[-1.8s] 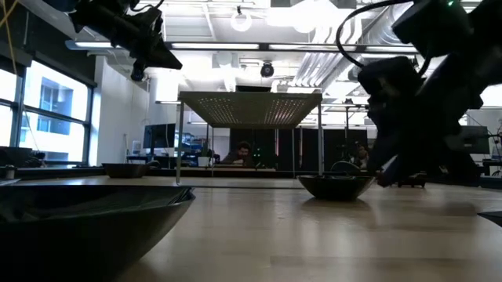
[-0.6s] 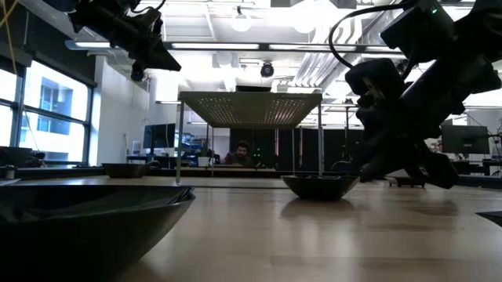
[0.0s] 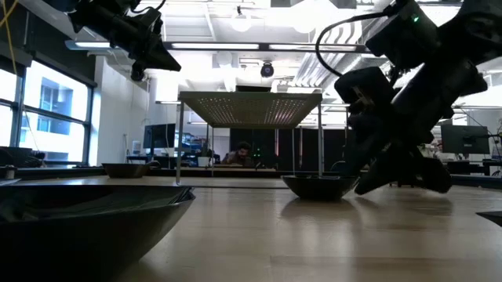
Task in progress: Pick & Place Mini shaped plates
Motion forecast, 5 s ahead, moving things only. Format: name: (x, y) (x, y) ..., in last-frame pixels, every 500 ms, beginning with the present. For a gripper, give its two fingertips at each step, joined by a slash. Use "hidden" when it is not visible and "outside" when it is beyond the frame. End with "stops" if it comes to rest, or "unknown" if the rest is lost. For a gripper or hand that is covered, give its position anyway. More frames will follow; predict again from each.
black teardrop mini dish: (320, 187) (323, 181) (325, 96) (317, 18) (273, 47) hidden hidden hidden hidden hidden hidden
robot's left gripper: (181, 69)/(181, 69) (181, 69)/(181, 69) (180, 69)/(180, 69) (180, 69)/(180, 69) (180, 69)/(180, 69) (180, 69)/(180, 69) (180, 69)/(180, 69) (180, 69)/(180, 69) (180, 69)/(180, 69) (179, 71)/(179, 71) (171, 74)/(171, 74)
robot's right gripper: (344, 178)/(356, 191) (343, 185)/(344, 186) (341, 124)/(341, 125) (326, 31)/(326, 31) (287, 53)/(287, 54) (264, 93)/(265, 94) (264, 105)/(264, 106) (263, 104)/(266, 107) (264, 105)/(269, 109) (264, 85)/(265, 87) (285, 61)/(285, 61)

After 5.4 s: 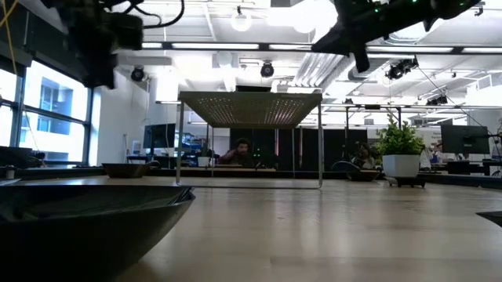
black square mini dish: (2, 187) (2, 187) (2, 187) (4, 176) (14, 120) (141, 62) (245, 61) (251, 78) (253, 86) stops
robot's left gripper: (114, 88)/(114, 87) (38, 123)/(35, 115) outside outside outside (172, 25)/(172, 25) (238, 60)/(238, 60) (240, 78)/(240, 78) (232, 87)/(235, 84) (233, 63)/(235, 60) (187, 52)/(187, 52)
robot's right gripper: (311, 50)/(311, 50) (312, 48)/(313, 48) (313, 49)/(313, 49) (312, 49)/(312, 49) (311, 46)/(311, 46) (310, 46)/(311, 46) (311, 47)/(311, 47) (310, 45)/(310, 46) (310, 46)/(310, 46) (310, 43)/(310, 43) (322, 42)/(322, 42)

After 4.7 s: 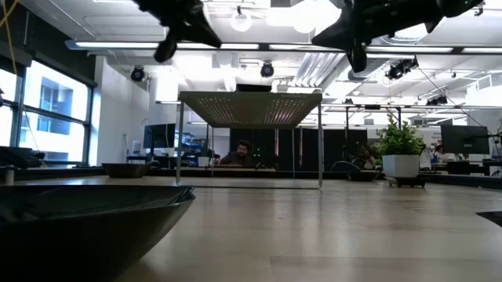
robot's left gripper: (222, 47)/(222, 47) (147, 48)/(147, 48) outside outside outside outside outside outside outside outside (127, 11)/(127, 11)
robot's right gripper: (311, 42)/(311, 43) (326, 40)/(326, 40) stops

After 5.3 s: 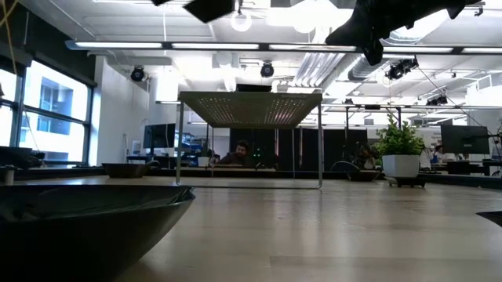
black deep square mini dish: (209, 5) (230, 32) (238, 60) (239, 58) (240, 59) (242, 69) (244, 79) (247, 85) (248, 91) stops
robot's left gripper: (208, 5)/(208, 5) (226, 41)/(226, 41) (234, 58)/(234, 58) (233, 58)/(233, 58) (235, 57)/(235, 57) (239, 65)/(239, 65) (244, 78)/(244, 78) (244, 82)/(244, 82) (245, 89)/(245, 88) (241, 80)/(243, 76) (228, 69)/(228, 68)
robot's right gripper: (326, 42)/(326, 42) (324, 40)/(324, 40) (311, 21)/(312, 24) (265, 21)/(274, 32) (257, 43)/(264, 50) (262, 56)/(263, 57) (264, 60)/(266, 62) (265, 44)/(273, 52) (266, 42)/(275, 50) (267, 42)/(275, 50) (284, 53)/(285, 54)

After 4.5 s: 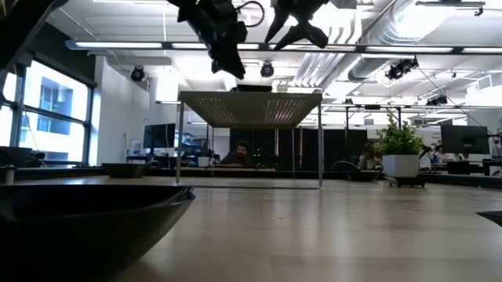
black square mini dish: (406, 182) (406, 182) (406, 182) (406, 182) (402, 174) (382, 133) (362, 92) (320, 69) (269, 76) (253, 88) (253, 88)
robot's left gripper: (241, 80)/(243, 76) (228, 69)/(228, 68) (243, 65)/(243, 65) (219, 65)/(219, 65) (194, 70)/(194, 70) (193, 70)/(193, 70) (186, 75)/(186, 75) (179, 75)/(179, 75) (178, 79)/(178, 79) (178, 80)/(178, 80) (177, 84)/(177, 84)
robot's right gripper: (267, 42)/(275, 50) (284, 53)/(285, 54) (360, 103)/(361, 104) (411, 160)/(419, 163) (412, 180)/(425, 185) (415, 182)/(416, 183) (387, 120)/(388, 121) (330, 69)/(331, 69) (271, 80)/(271, 80) (263, 84)/(270, 88) (305, 72)/(306, 72)

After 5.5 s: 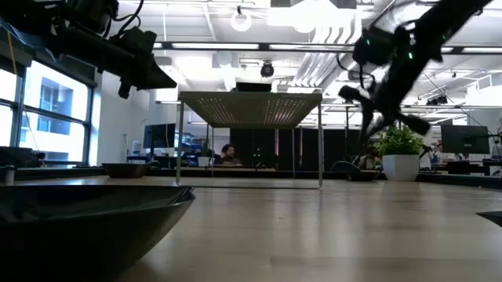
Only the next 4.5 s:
black teardrop mini dish: (362, 175) (362, 175) (362, 175) (359, 170) (335, 120) (293, 75) (254, 87) hidden hidden hidden
robot's right gripper: (357, 142)/(358, 142) (374, 156)/(383, 161) (373, 175)/(381, 180) (375, 177)/(375, 177) (351, 130)/(351, 130) (307, 69)/(307, 69) (264, 93)/(264, 93) (261, 101)/(262, 102) (258, 104)/(259, 104) (257, 104)/(262, 108)

